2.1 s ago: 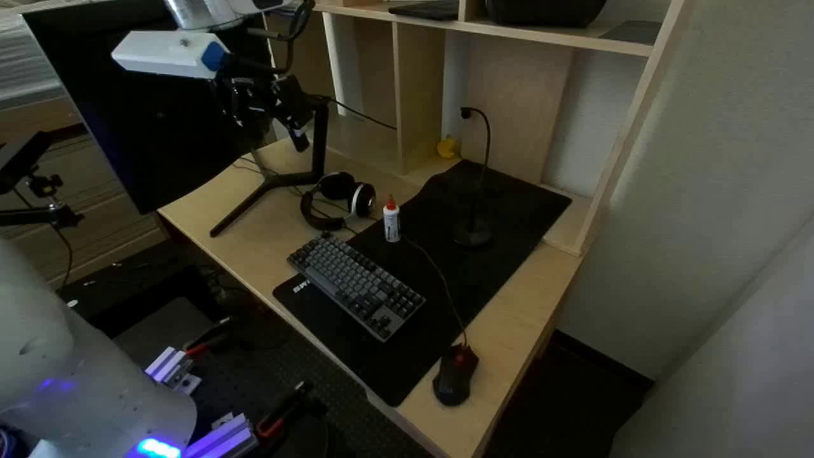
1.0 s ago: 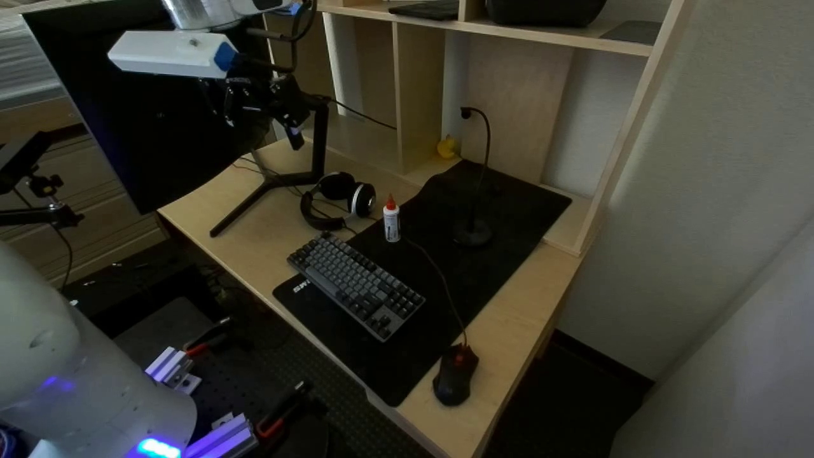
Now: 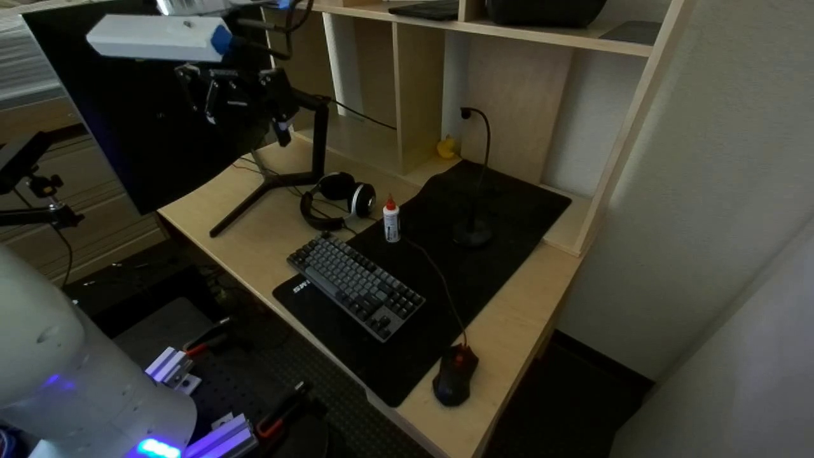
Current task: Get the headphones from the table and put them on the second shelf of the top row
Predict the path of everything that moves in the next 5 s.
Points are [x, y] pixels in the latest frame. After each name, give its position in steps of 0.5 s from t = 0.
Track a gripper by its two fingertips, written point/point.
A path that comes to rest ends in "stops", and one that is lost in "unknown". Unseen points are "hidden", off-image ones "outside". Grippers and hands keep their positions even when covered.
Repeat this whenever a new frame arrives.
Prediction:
gripper: [286, 141]/[234, 137] [264, 23]/[204, 31] [292, 114]/[240, 111] [306, 136]/[259, 131] [323, 167]/[284, 160] [332, 172]/[297, 164] [320, 193]/[291, 183] [315, 199]/[288, 186] [299, 203]/[284, 186] [293, 203]/[284, 184] [286, 199]/[290, 181]

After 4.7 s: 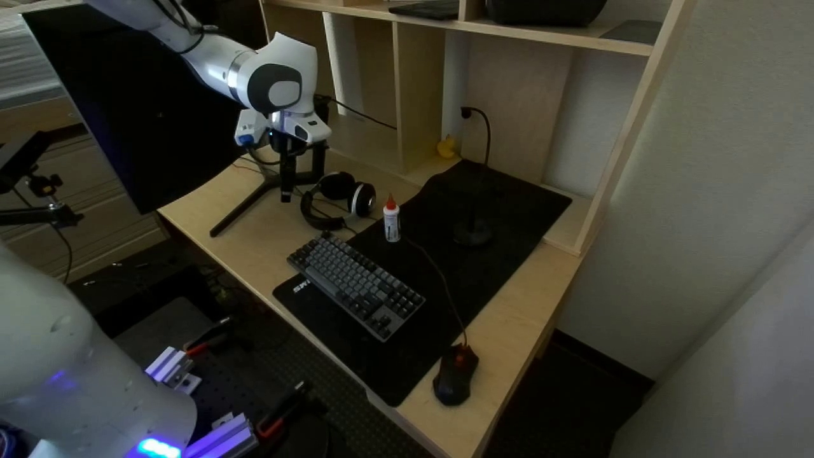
black and white headphones: [337, 201] [337, 201] [337, 201] [337, 201] [337, 201] [337, 201] [337, 201] [337, 201] [336, 201] [332, 198] [318, 186]
gripper: [288, 201]/[287, 182] [287, 201]/[291, 182] [300, 226]/[308, 208] [301, 221]/[309, 202] [301, 220]/[310, 202] [299, 220]/[312, 203] [298, 225]/[313, 210] [306, 237]/[320, 223] [309, 234]/[317, 226] [314, 229]/[317, 226] [295, 214]/[298, 212]

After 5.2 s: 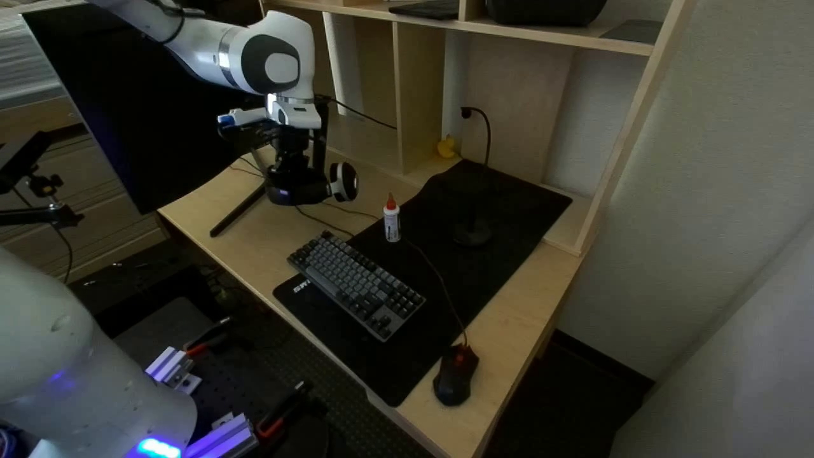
black and white headphones: [312, 179] [300, 159] [296, 110] [299, 56] [314, 6] [319, 2] hidden hidden [359, 0] [363, 0] [372, 1]
gripper: [290, 204]/[293, 201] [274, 183]/[278, 179] [270, 130]/[274, 126] [263, 70]/[268, 66] [274, 23]/[279, 19] [279, 4]/[284, 0] outside outside outside outside [349, 15]/[353, 12]

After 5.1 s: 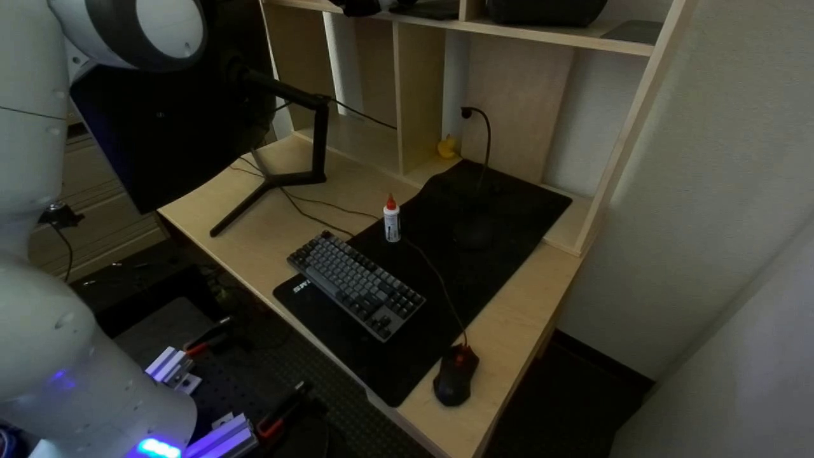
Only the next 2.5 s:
gripper: [349, 14]/[353, 10] outside outside [359, 13]/[363, 9] [360, 9]/[364, 5] [348, 6]/outside

